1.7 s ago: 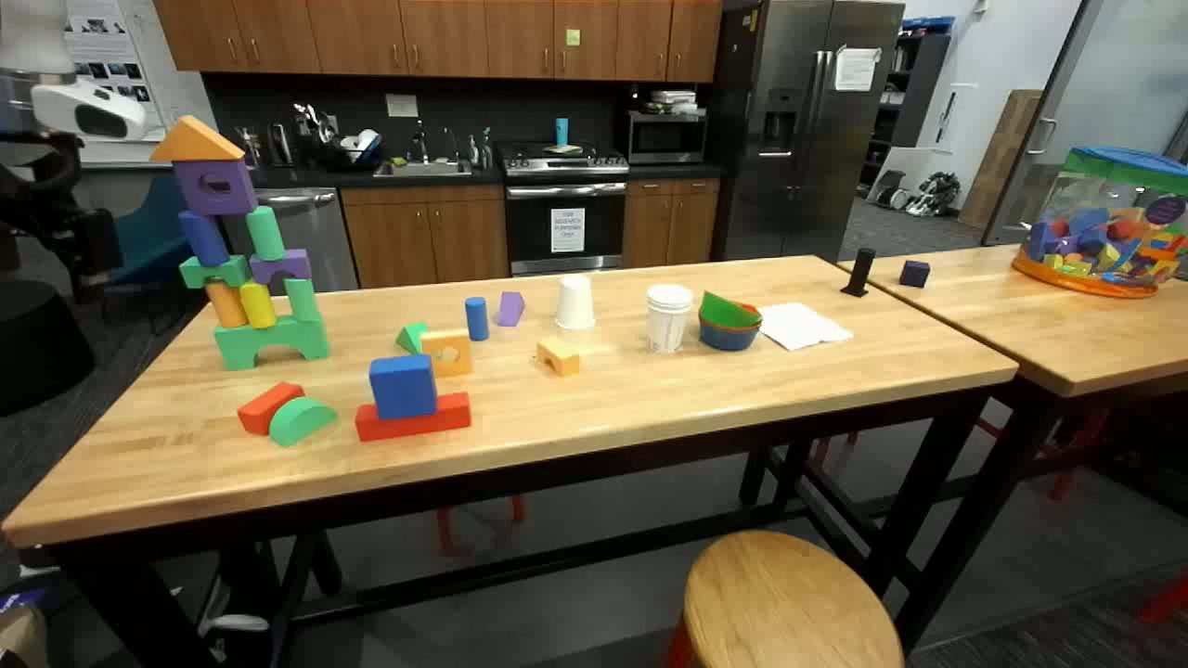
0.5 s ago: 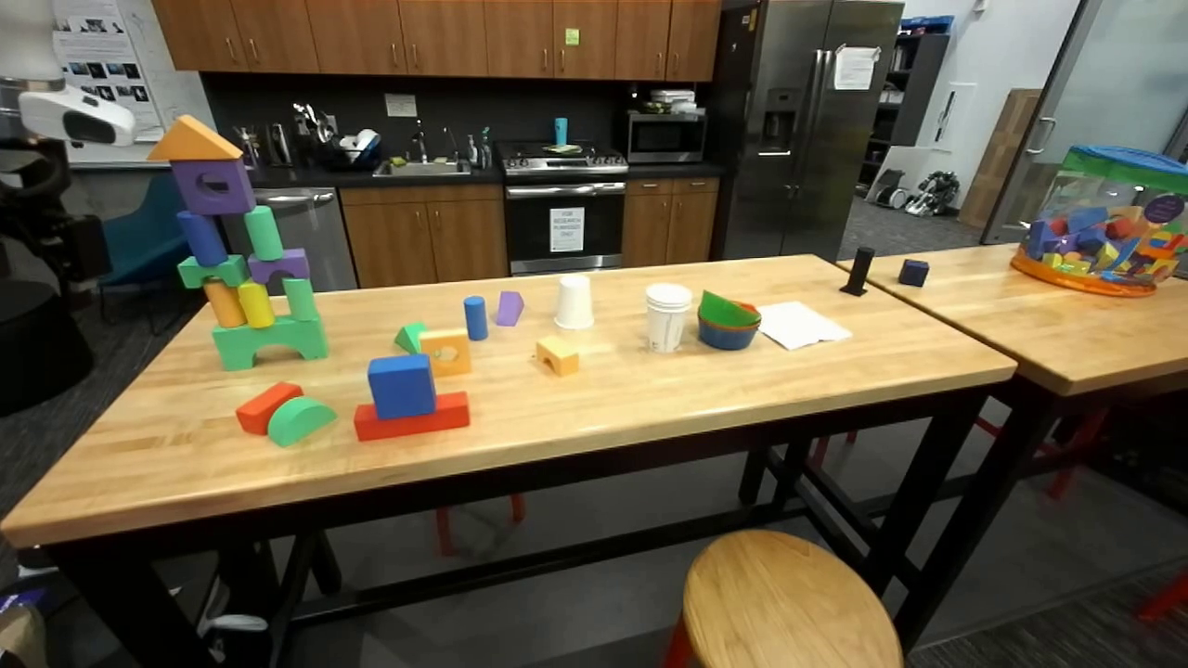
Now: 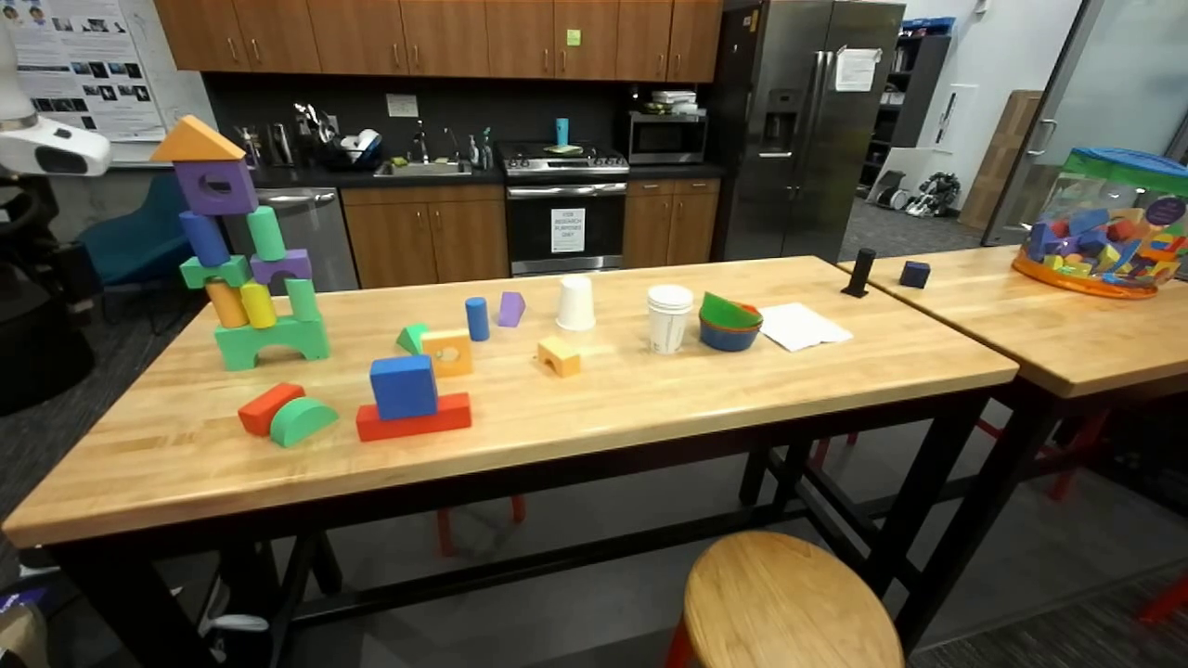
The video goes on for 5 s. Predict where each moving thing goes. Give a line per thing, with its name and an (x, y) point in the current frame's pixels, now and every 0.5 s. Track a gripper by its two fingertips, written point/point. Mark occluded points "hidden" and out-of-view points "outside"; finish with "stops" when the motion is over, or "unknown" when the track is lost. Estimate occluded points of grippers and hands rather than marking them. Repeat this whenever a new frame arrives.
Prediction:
gripper: (77, 330)/(12, 305) (146, 299)/(86, 277) (163, 294)/(106, 271) (223, 301)/(165, 291) (313, 287)/(244, 298) (330, 282)/(260, 296) (351, 296)/(283, 311) (398, 252)/(338, 270) (415, 250)/(358, 270) (435, 255)/(386, 274) (433, 258)/(383, 277)

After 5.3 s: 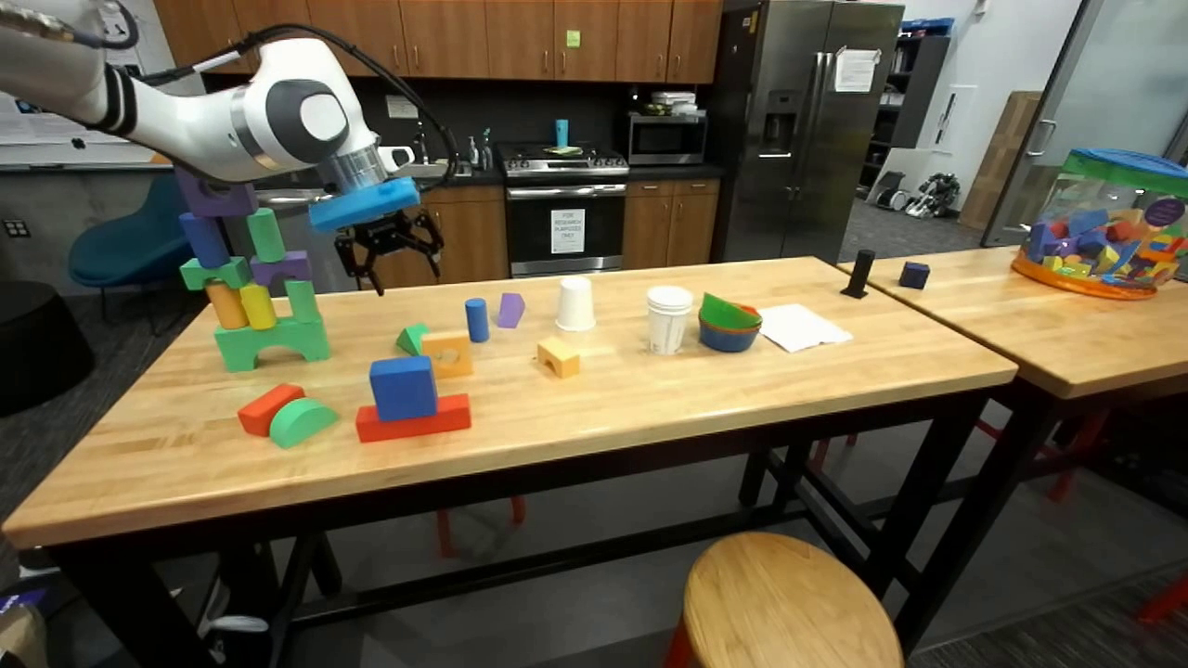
gripper: (436, 278)/(384, 295) (474, 301)/(424, 316) (462, 282)/(413, 297) (459, 285)/(411, 296) (460, 297)/(413, 306) (463, 297)/(417, 305) (480, 296)/(435, 303) (485, 298)/(440, 306) (479, 304)/(435, 311) (482, 293)/(437, 301) (488, 295)/(444, 303)

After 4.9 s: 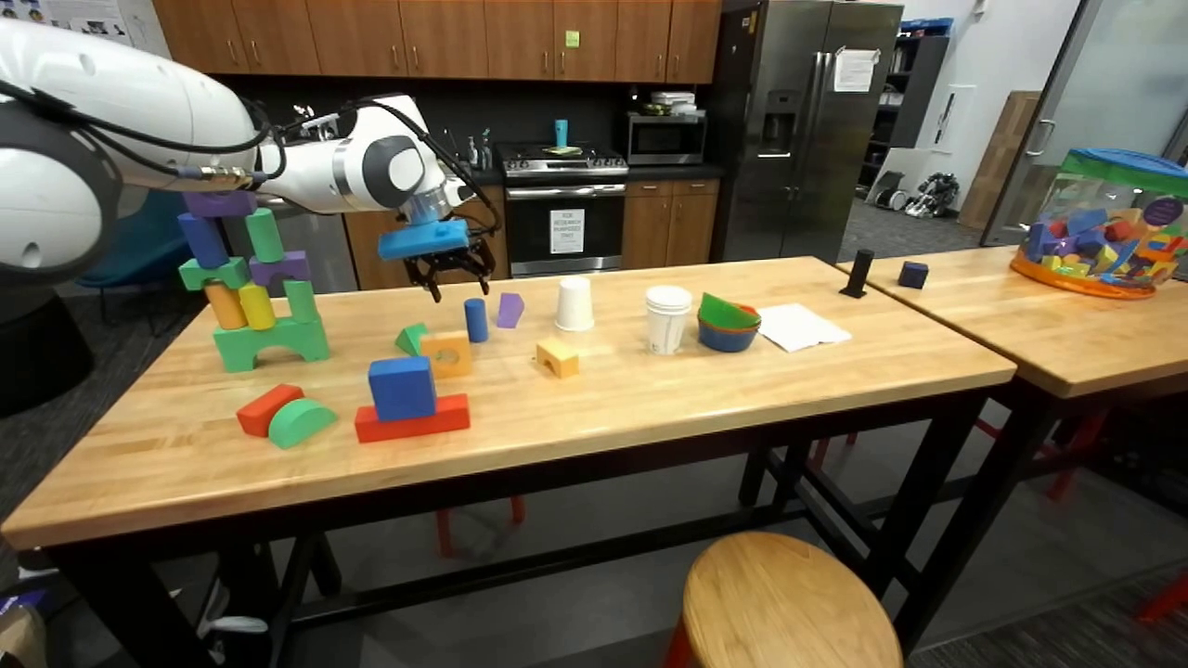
blue cylinder block: (477, 319) (477, 319) (477, 319) (475, 314) (468, 297) (461, 281) (452, 267) (440, 258) (429, 252) (418, 265) (416, 291)
gripper: (485, 293)/(441, 301) (498, 302)/(454, 309) (502, 301)/(458, 309) (489, 311)/(467, 314) (487, 312)/(467, 315) (468, 293)/(446, 296) (470, 244)/(446, 249) (457, 234)/(431, 239) (440, 240)/(412, 246) (436, 249)/(408, 255) (434, 279)/(404, 283)

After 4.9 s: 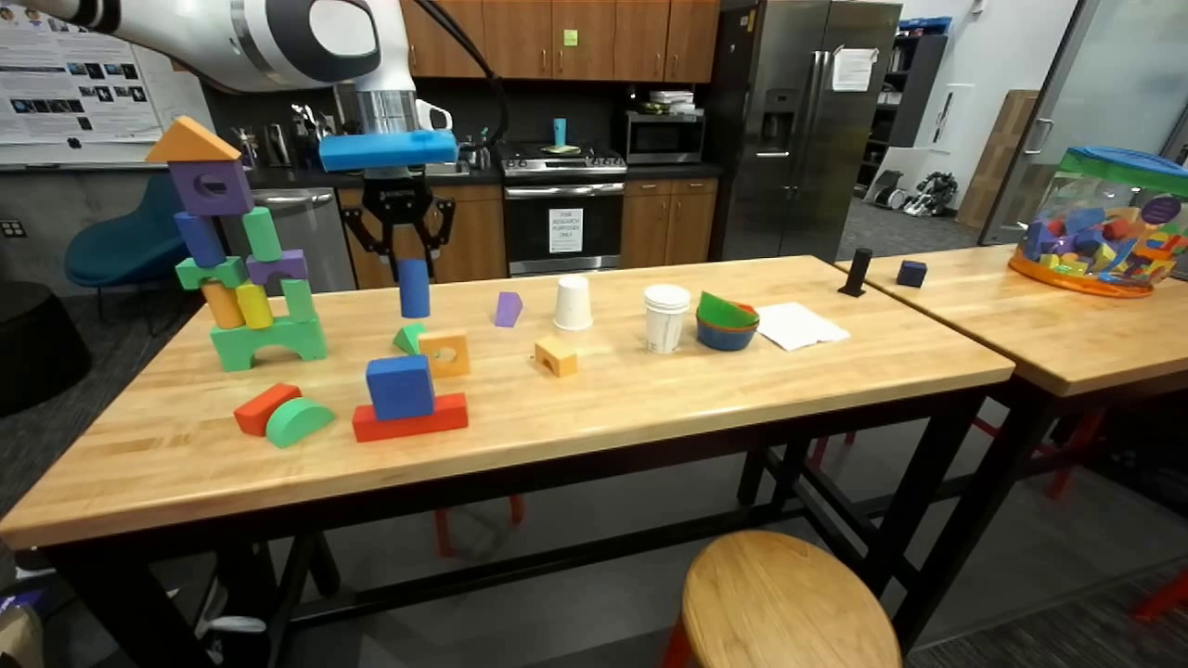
blue cylinder block: (414, 289) (423, 298) (392, 319) (350, 317) (329, 321) (332, 330) (334, 330) (334, 323) (336, 321) (342, 327) (356, 321)
gripper: (431, 278)/(401, 282) (444, 289)/(411, 294) (413, 308)/(376, 314) (360, 311)/(322, 316) (350, 314)/(313, 319) (352, 318)/(315, 322) (356, 327)/(320, 329) (357, 313)/(322, 316) (357, 311)/(321, 314) (363, 318)/(328, 321) (375, 314)/(341, 317)

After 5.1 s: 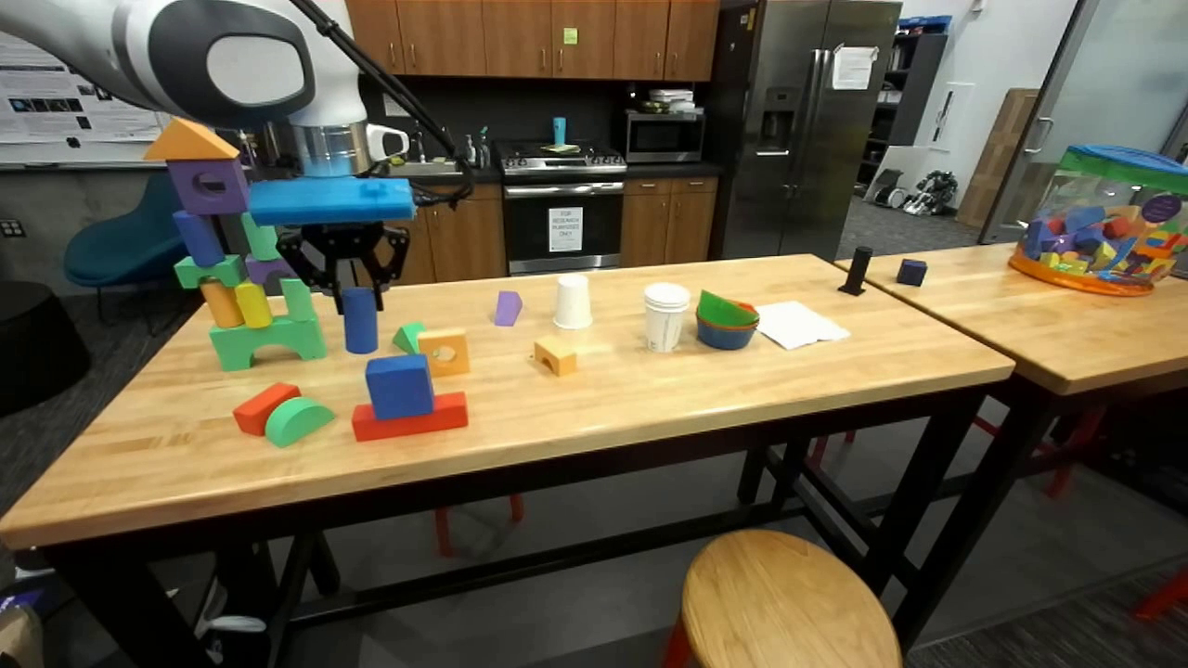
blue cylinder block: (360, 319) (371, 324) (377, 329) (377, 331) (371, 334) (370, 336) (377, 335) (396, 334) (397, 333) (396, 327) (388, 323)
gripper: (380, 312)/(347, 315) (390, 316)/(358, 319) (397, 319)/(364, 323) (397, 323)/(364, 327) (392, 327)/(358, 330) (389, 327)/(355, 330) (399, 325)/(367, 330) (414, 322)/(383, 329) (415, 322)/(384, 329) (413, 315)/(382, 321) (405, 314)/(373, 319)

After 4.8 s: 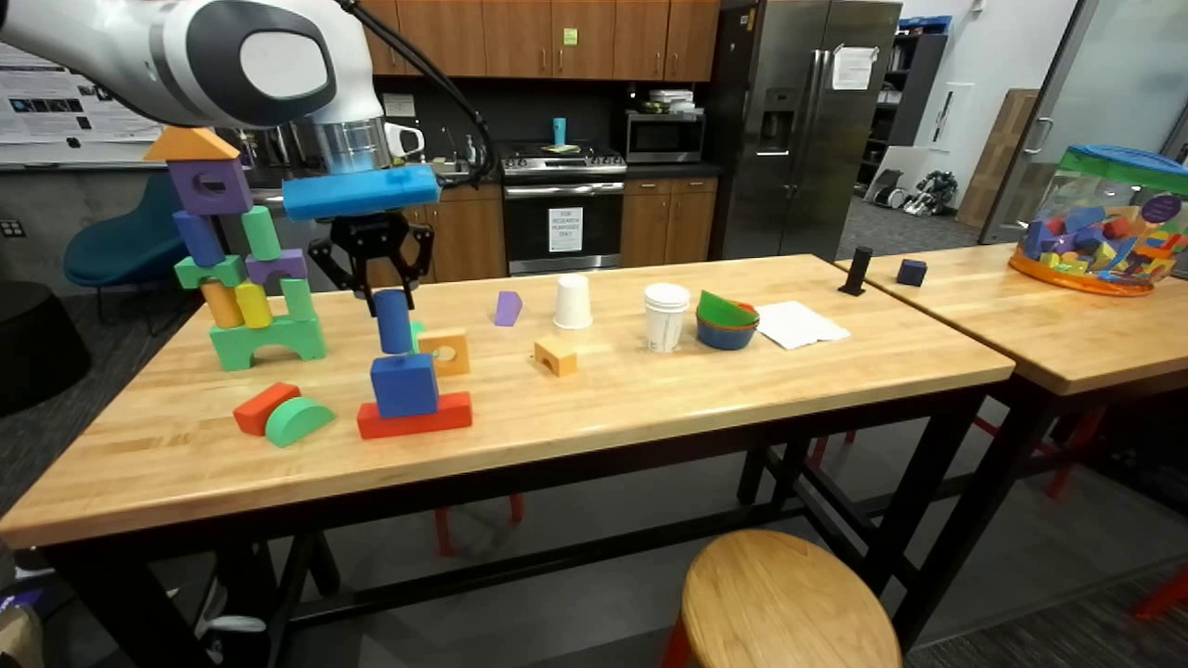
blue cylinder block: (393, 321) (380, 326) (373, 328) stops
gripper: (411, 311)/(379, 317) (400, 316)/(367, 321) (396, 317)/(363, 321) stops

